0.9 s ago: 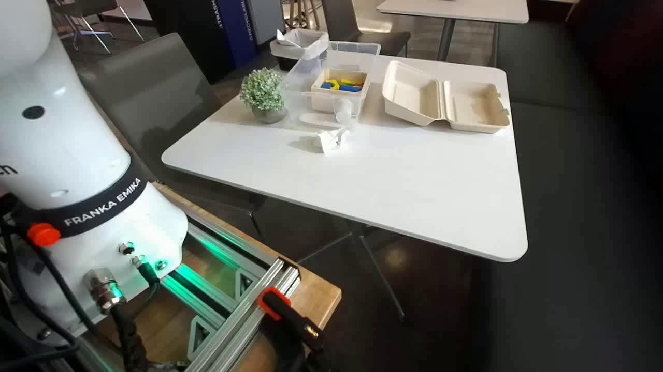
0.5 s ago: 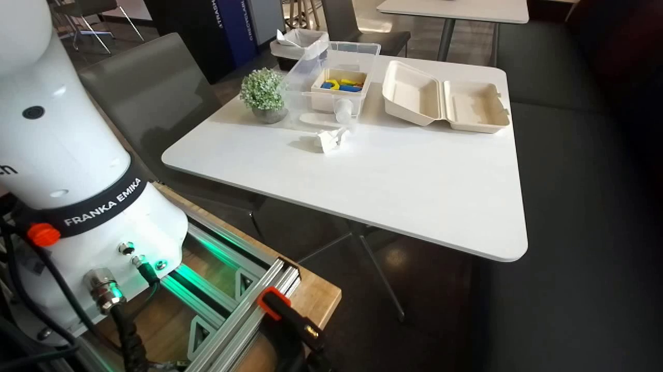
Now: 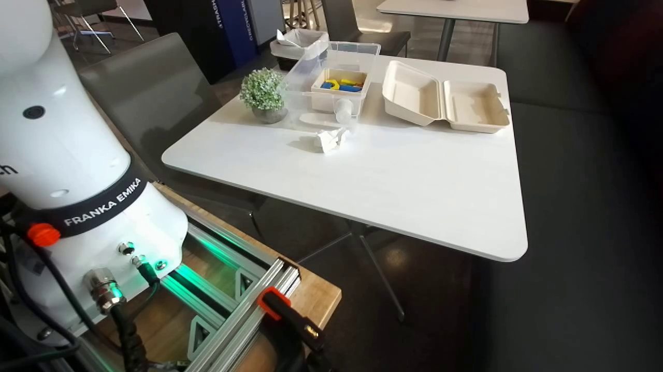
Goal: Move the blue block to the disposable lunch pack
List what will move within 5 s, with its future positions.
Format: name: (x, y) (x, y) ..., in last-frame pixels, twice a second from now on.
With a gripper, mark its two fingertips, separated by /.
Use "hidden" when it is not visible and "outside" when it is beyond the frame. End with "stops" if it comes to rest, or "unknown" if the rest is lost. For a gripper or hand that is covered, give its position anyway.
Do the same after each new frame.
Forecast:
gripper: outside outside (346, 13)/(312, 11) (349, 49)/(320, 45) (350, 50)/(322, 46) (355, 57)/(335, 50) (349, 60)/(342, 53) (352, 72)/(354, 66) (353, 71)/(354, 65) (351, 79)/(352, 73) (347, 87)/(348, 83)

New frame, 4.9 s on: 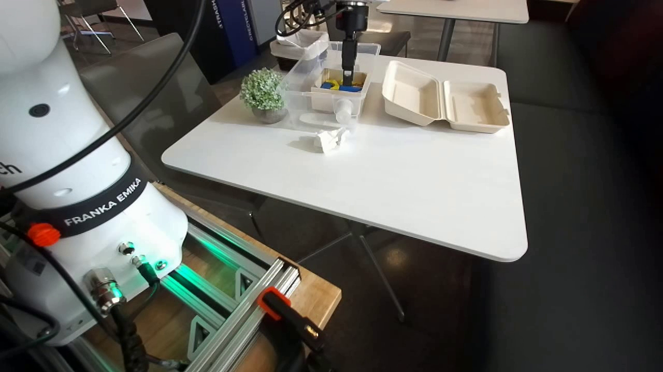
blue cylindrical block: (350, 90) (350, 90) (350, 90) (351, 87) (358, 67) (380, 48) (398, 44) (407, 44) (416, 62) (419, 87) (417, 100)
gripper: (348, 86)/(349, 81) (347, 89)/(347, 86) (346, 92)/(347, 89) (347, 93)/(347, 91) (350, 70)/(350, 68) (375, 48)/(377, 45) (391, 46)/(395, 43) (396, 43)/(400, 39) (411, 65)/(414, 60) (412, 93)/(415, 88) (413, 101)/(416, 95)

